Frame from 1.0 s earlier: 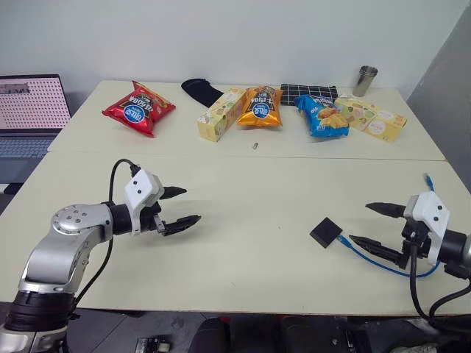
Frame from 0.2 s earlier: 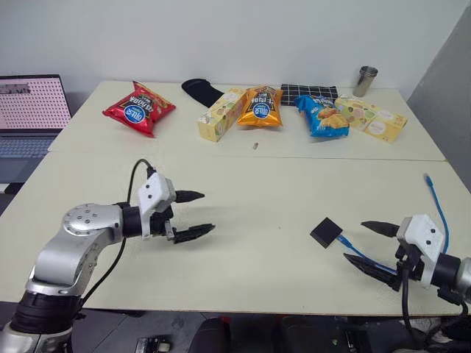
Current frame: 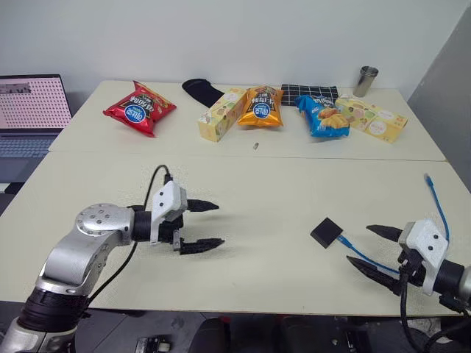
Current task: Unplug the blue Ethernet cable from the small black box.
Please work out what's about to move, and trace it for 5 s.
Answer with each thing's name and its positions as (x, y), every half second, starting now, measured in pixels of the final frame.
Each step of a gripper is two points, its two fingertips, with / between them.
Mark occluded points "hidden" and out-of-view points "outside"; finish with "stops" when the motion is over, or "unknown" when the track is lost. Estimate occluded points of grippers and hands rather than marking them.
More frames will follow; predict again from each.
small black box: (326, 232) (326, 232) (326, 232) (287, 216) (249, 199) (243, 198) (244, 205) (245, 212) (246, 215) (245, 217) (238, 219)
blue Ethernet cable: (409, 240) (409, 240) (409, 240) (376, 220) (343, 199) (339, 199) (340, 201) (340, 204) (340, 207) (339, 208) (338, 210)
left gripper: (219, 207)/(224, 240) (231, 223)/(233, 260) (235, 224)/(237, 261) (241, 210)/(245, 236) (246, 196)/(254, 211) (247, 195)/(249, 201) (247, 202)/(249, 208) (247, 208)/(249, 215) (249, 212)/(249, 219) (248, 213)/(249, 220) (241, 215)/(241, 223)
right gripper: (366, 227)/(346, 256) (363, 235)/(341, 256) (349, 237)/(341, 245) (309, 215)/(304, 215) (269, 193)/(268, 186) (263, 190)/(262, 183) (269, 208)/(269, 189) (267, 203)/(264, 207) (263, 203)/(259, 218) (261, 207)/(259, 216) (266, 206)/(264, 211)

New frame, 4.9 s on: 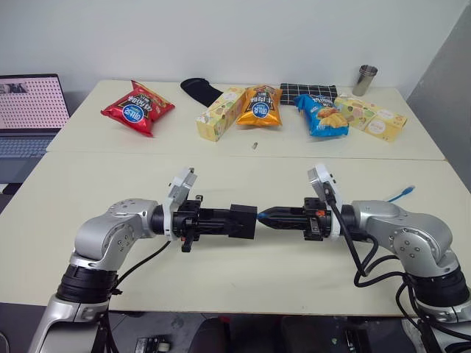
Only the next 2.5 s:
small black box: (243, 221) (219, 209) (211, 187) (204, 170) stops
left gripper: (245, 218)/(246, 226) (222, 206)/(224, 213) (210, 184)/(217, 190) (201, 167)/(211, 172) (184, 183)/(199, 192) (169, 191)/(185, 203)
right gripper: (259, 213)/(258, 219) (292, 176)/(291, 180) (279, 180)/(274, 197) (271, 183)/(261, 210) (278, 183)/(267, 209) (293, 184)/(281, 207)

